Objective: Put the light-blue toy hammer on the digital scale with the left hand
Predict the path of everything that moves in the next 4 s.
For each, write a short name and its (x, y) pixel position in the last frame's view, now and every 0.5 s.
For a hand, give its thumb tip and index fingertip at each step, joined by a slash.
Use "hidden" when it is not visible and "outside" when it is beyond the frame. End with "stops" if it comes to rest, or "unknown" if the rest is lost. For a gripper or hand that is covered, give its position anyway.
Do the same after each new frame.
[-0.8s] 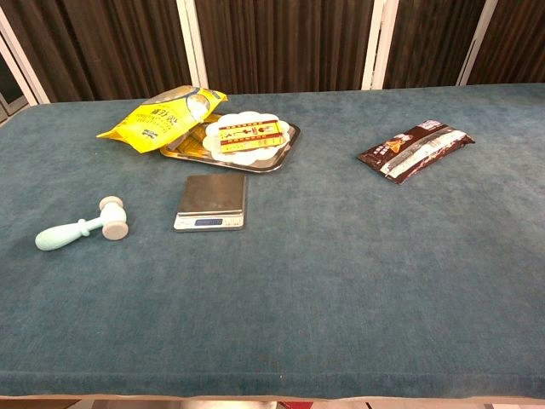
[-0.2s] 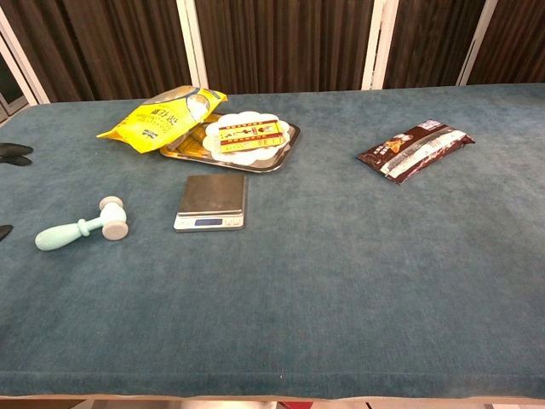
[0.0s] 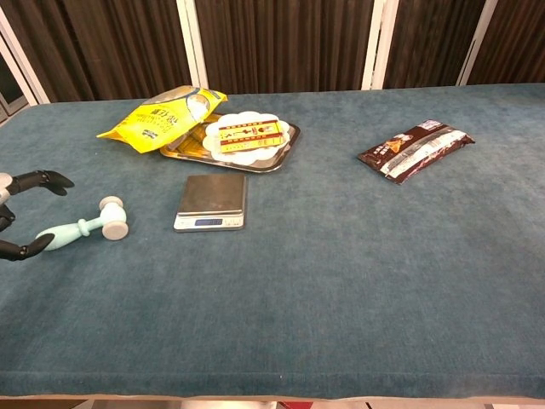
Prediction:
light-blue toy hammer: (87, 227) (87, 227) (86, 210) (131, 142) (184, 156) (204, 179) (204, 190) stops
left robot hand: (54, 235)/(74, 185) (66, 250)/(83, 216) (72, 230)/(75, 207) (119, 164)/(118, 140) (171, 175)/(170, 153) (191, 188)/(196, 165) (182, 185)/(190, 142) outside outside

